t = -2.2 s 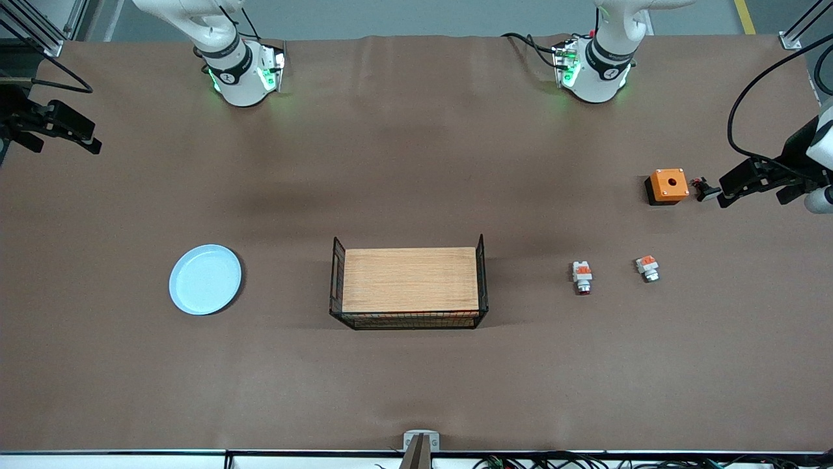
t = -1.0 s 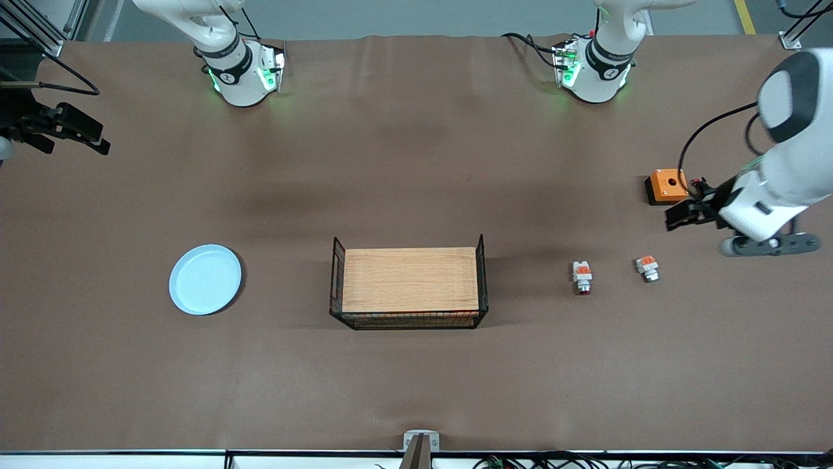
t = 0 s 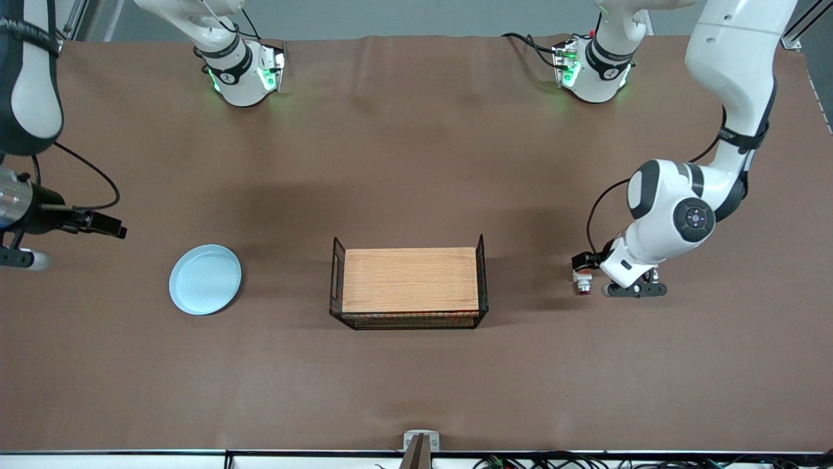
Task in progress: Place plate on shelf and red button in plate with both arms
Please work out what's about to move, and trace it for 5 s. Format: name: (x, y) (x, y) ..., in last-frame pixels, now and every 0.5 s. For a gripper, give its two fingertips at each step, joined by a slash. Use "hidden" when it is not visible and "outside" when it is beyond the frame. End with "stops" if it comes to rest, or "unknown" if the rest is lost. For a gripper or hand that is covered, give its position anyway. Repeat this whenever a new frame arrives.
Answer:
light blue plate: (206, 279) (206, 279) (206, 279) (206, 279) (205, 279) (205, 280) (205, 284) (195, 281) (190, 273) (240, 232) (321, 211)
red push button: (582, 276) (582, 276) (582, 276) (582, 280) (583, 287) (591, 299) (600, 296) (601, 296) (601, 296) (603, 293) (608, 282)
robot's left gripper: (578, 268)/(612, 268) (566, 272)/(599, 271) (562, 277)/(591, 275) (571, 279)/(586, 278) (574, 288)/(589, 286) (581, 299)/(596, 298) (588, 294)/(604, 293) (589, 294)/(605, 292) (589, 294)/(605, 292) (588, 294)/(604, 292) (598, 282)/(614, 279)
robot's right gripper: (78, 228)/(122, 233) (115, 260)/(152, 266) (131, 278)/(166, 281) (146, 281)/(179, 283) (154, 280)/(185, 282) (168, 282)/(181, 283) (172, 284)/(173, 284) (164, 286)/(165, 286) (150, 254)/(152, 255) (213, 190)/(214, 191) (308, 163)/(308, 164)

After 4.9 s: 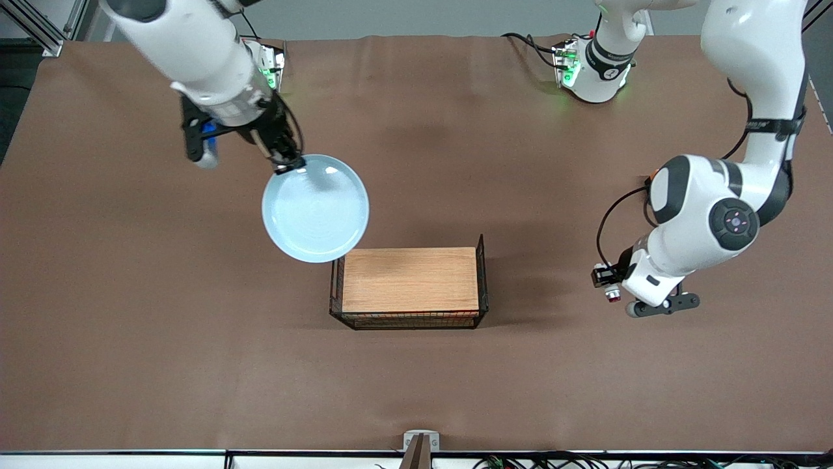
light blue plate: (315, 208) (367, 228) (393, 254) (408, 266) stops
red push button: (608, 284) (606, 266) (588, 262) (572, 257) (540, 246) (509, 236) (497, 239) (495, 240) (487, 241) (470, 241) (456, 241)
robot's left gripper: (595, 284)/(612, 281) (594, 268)/(610, 261) (575, 265)/(591, 257) (562, 264)/(576, 253) (529, 253)/(543, 240) (495, 243)/(507, 229) (486, 248)/(498, 233) (486, 249)/(497, 234) (480, 250)/(491, 235) (457, 253)/(464, 236) (450, 254)/(453, 236)
robot's right gripper: (299, 163)/(299, 164) (364, 183)/(364, 185) (394, 214)/(394, 215) (410, 227)/(409, 229) (413, 231)/(413, 232) (413, 232)/(412, 245) (414, 221)/(411, 256) (389, 216)/(396, 253) (291, 209)/(320, 244) (160, 223)/(205, 242) (61, 226)/(110, 233)

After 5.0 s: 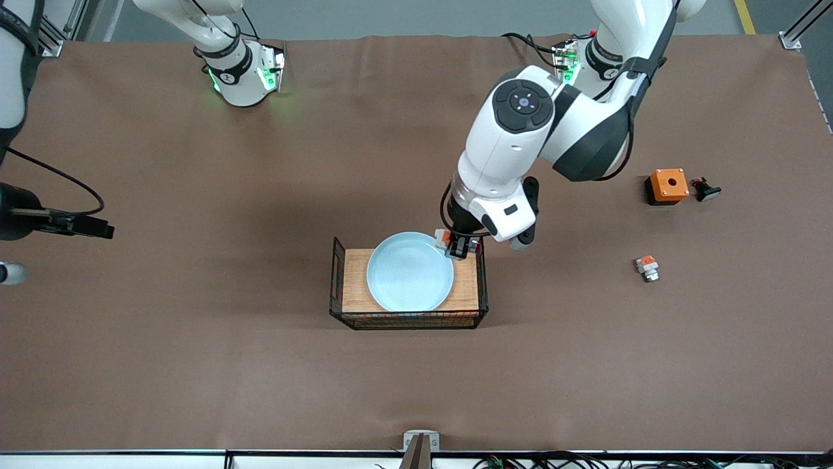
red push button: (456, 241) (442, 247) (423, 257) (417, 260) (412, 263) (413, 269) stops
robot's left gripper: (450, 254)/(453, 236) (437, 258)/(436, 240) (419, 270)/(417, 252) (407, 281)/(405, 263) (403, 279)/(402, 262) (408, 280)/(407, 263) (412, 283)/(412, 266) (412, 290)/(412, 260) (426, 286)/(428, 247) (491, 262)/(506, 220) (573, 229)/(608, 199)
robot's right gripper: (59, 226)/(109, 232) (59, 218)/(108, 224) (54, 220)/(104, 223) (50, 216)/(100, 219) (27, 184)/(81, 186) (27, 166)/(81, 168) (37, 159)/(92, 159) (22, 160)/(77, 162) (25, 156)/(79, 157) stops

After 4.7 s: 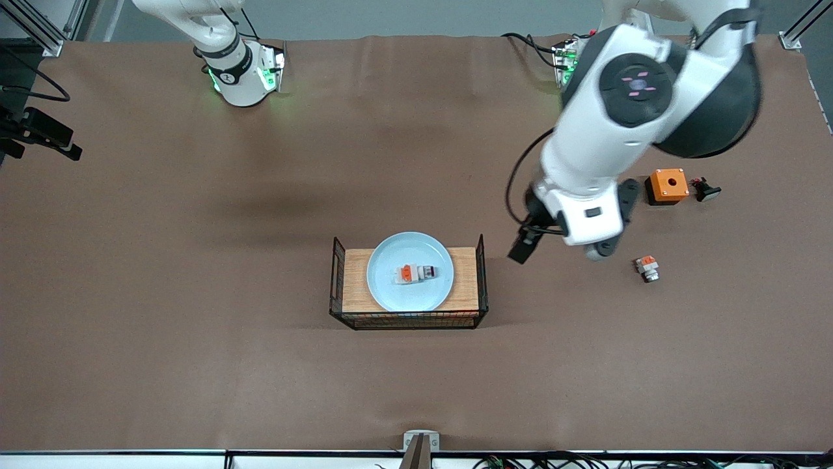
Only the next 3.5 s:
robot's left gripper: (517, 253)/(540, 212) (599, 216)/(639, 192) (647, 196)/(690, 183) (681, 185)/(724, 176) (696, 188)/(740, 179) (728, 204)/(776, 195) (716, 213)/(764, 204) (707, 205)/(756, 197)

